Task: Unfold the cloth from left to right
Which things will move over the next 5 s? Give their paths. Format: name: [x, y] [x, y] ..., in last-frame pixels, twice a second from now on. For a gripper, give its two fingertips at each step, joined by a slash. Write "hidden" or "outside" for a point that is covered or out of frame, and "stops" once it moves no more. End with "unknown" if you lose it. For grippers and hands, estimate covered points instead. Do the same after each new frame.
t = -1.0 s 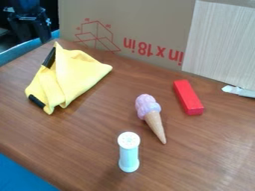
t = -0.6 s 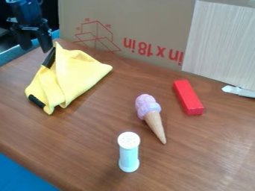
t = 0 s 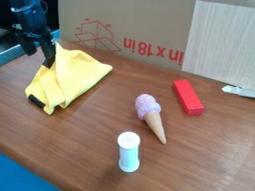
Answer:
yellow cloth: [66, 77] [66, 77] [66, 77] [65, 77] [66, 78] [69, 82] [70, 85] [69, 88] [67, 90] [68, 95] [72, 97]
robot gripper: [31, 55]/[51, 58] [37, 54]/[57, 58] [41, 58]/[57, 62] [46, 62]/[55, 64] [50, 66]/[53, 66] [50, 68]/[53, 69] [48, 68]/[52, 70] [52, 80]/[55, 82] [55, 92]/[59, 94] [81, 102]/[85, 104] [102, 103]/[107, 106]

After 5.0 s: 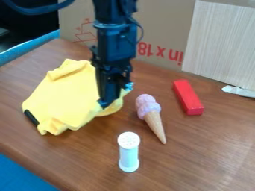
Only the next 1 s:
yellow cloth: [72, 97] [83, 107] [85, 108]
toy ice cream cone: [151, 114] [153, 114] [158, 113]
robot gripper: [102, 103]/[107, 106] [111, 96]/[126, 103] [103, 83]/[123, 91]

